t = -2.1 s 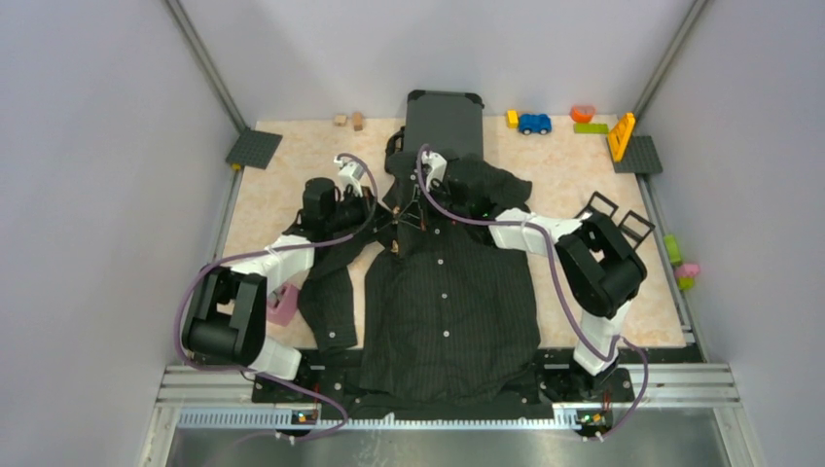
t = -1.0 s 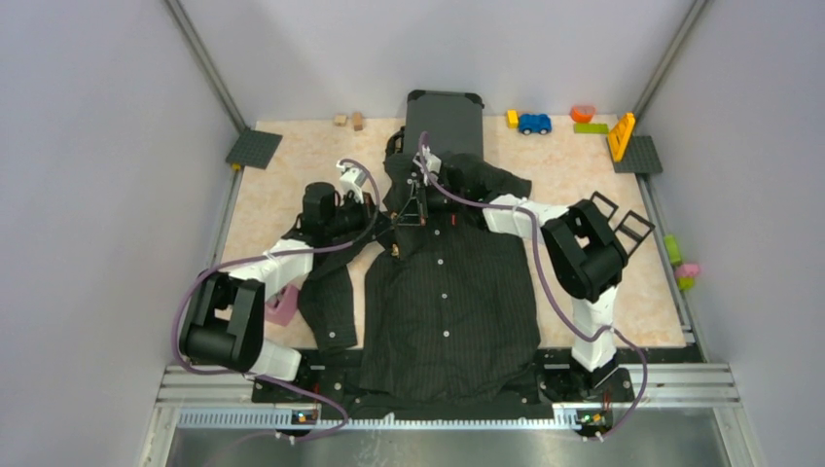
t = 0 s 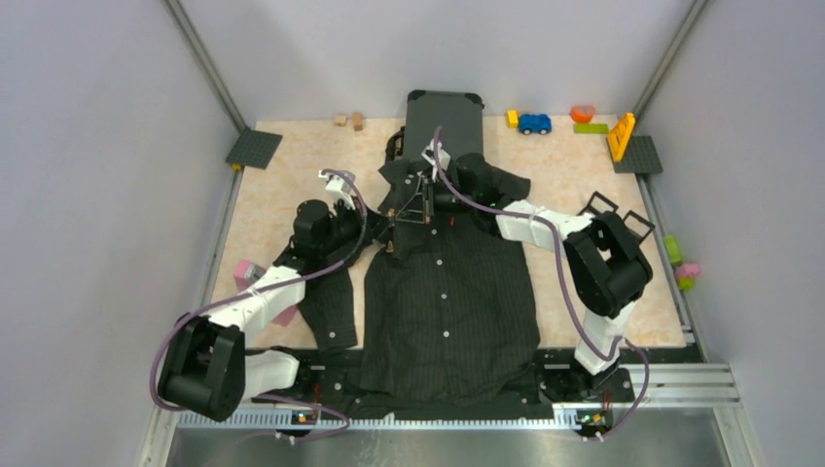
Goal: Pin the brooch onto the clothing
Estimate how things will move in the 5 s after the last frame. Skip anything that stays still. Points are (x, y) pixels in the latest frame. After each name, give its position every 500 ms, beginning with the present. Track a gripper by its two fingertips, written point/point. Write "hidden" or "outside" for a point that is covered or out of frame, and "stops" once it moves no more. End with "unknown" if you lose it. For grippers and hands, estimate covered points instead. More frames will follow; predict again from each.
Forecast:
robot's right gripper: (398, 215)/(399, 215) (415, 204)/(415, 204) (408, 213)/(412, 210) (399, 218)/(403, 213) (397, 214)/(399, 212) (397, 214)/(399, 212) (396, 215)/(399, 213) (396, 216)/(398, 214) (394, 214)/(395, 213) (392, 215)/(392, 215) (390, 218)/(390, 218)

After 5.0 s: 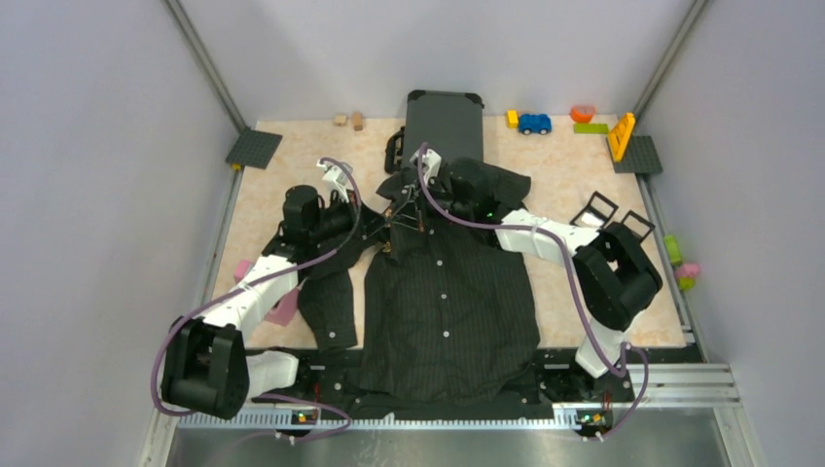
robot's left gripper: (390, 220)/(390, 220) (390, 222)/(390, 222) (389, 226)/(389, 226) (390, 227)/(390, 227) (387, 227)/(388, 227) (388, 229)/(389, 229) (362, 230)/(391, 230) (335, 238)/(364, 225) (340, 232)/(369, 218) (360, 226)/(360, 226) (345, 219)/(345, 219)
robot's right gripper: (390, 218)/(390, 218) (388, 221)/(388, 221) (387, 224)/(387, 224) (390, 223)/(390, 223) (391, 224)/(391, 224) (399, 211)/(402, 209) (424, 207)/(431, 202) (464, 203)/(479, 198) (480, 215)/(497, 212) (504, 209)/(522, 212) (504, 207)/(515, 210)

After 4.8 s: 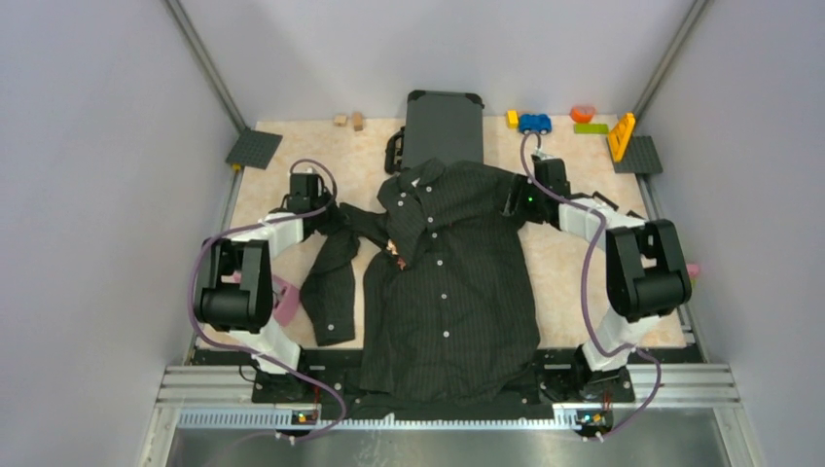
red leaf brooch: (396, 255) (397, 250) (394, 232) (394, 231) stops
robot's left gripper: (348, 221)/(348, 221) (332, 220)/(333, 219) (318, 217)/(318, 216) (322, 212)/(348, 199) (373, 199)/(398, 191) (382, 201)/(403, 189) (395, 196)/(396, 196) (390, 154)/(390, 154) (395, 145)/(395, 145) (354, 168)/(381, 159) (338, 207)/(362, 193)
robot's right gripper: (502, 210)/(518, 214) (516, 204)/(516, 204) (531, 205)/(532, 206) (509, 182)/(525, 184) (453, 171)/(469, 166) (438, 179)/(453, 175) (447, 177)/(448, 177) (456, 162)/(457, 162) (473, 152)/(474, 152) (476, 145)/(487, 146) (473, 151)/(491, 150)

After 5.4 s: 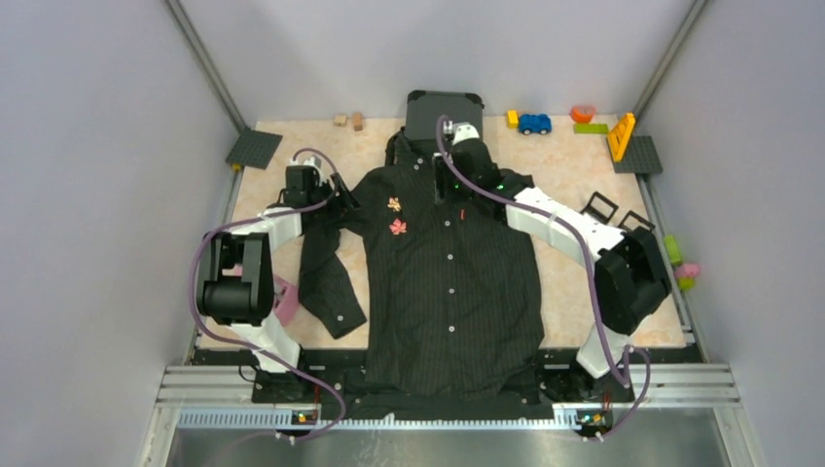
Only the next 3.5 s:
robot's left gripper: (340, 216)/(360, 205) (338, 223)/(350, 216) (327, 226)/(334, 221) (320, 228)/(341, 213) (316, 206)/(344, 191) (295, 178)/(328, 165) (246, 192)/(291, 184) (251, 206)/(294, 197)
robot's right gripper: (435, 189)/(452, 186) (441, 199)/(446, 198) (453, 194)/(454, 194) (443, 195)/(459, 194) (446, 183)/(467, 180) (532, 186)/(554, 190) (571, 192)/(596, 196) (579, 196)/(604, 200)

